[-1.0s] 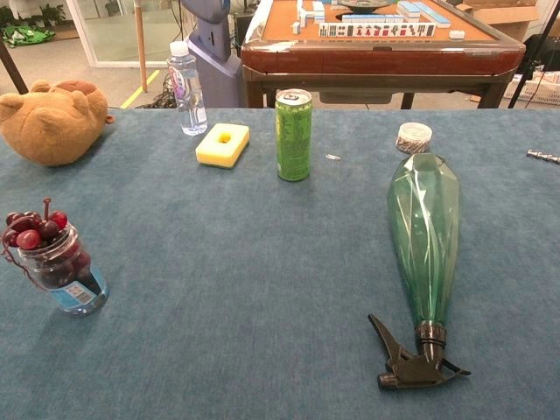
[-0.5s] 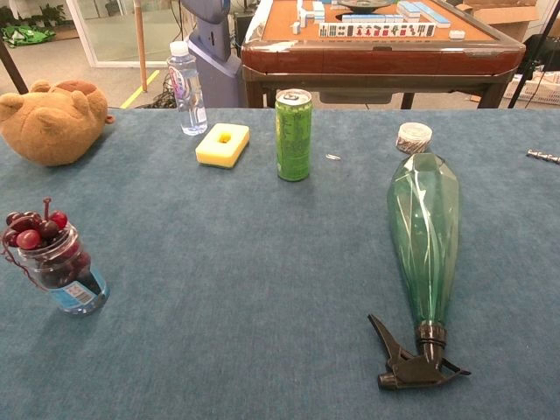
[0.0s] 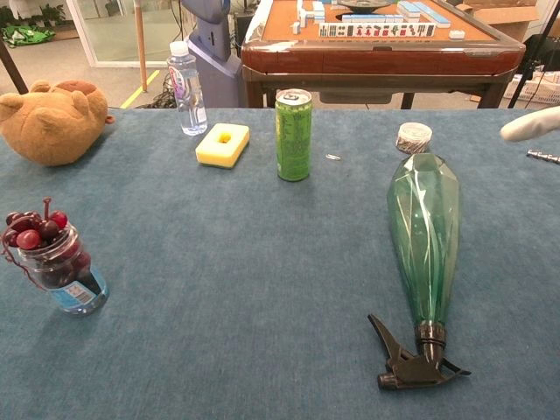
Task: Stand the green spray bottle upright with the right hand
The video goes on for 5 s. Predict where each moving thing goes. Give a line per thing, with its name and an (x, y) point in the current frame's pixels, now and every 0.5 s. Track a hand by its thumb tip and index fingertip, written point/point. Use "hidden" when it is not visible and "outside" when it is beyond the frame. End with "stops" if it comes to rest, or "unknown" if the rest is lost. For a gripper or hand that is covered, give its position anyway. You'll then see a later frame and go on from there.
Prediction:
green spray bottle: (425, 257) (425, 257) (423, 256) (411, 246) (401, 234) (406, 218) (409, 176) (417, 147) (419, 145) (420, 153) (419, 154)
right hand: (558, 234)/(502, 134) (502, 289)/(406, 197) (463, 312)/(362, 239) (414, 305)/(330, 246) (388, 285)/(336, 250) (392, 259)/(362, 232) (389, 195)/(369, 156) (411, 123)/(392, 109) (429, 96)/(405, 100) (430, 110)/(400, 100) (430, 128)/(401, 87)

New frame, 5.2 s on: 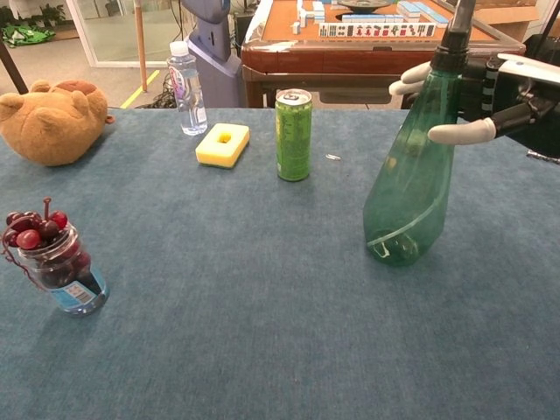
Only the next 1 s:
right hand: (430, 134)/(403, 79) (450, 160)/(422, 74) (529, 191)/(482, 85)

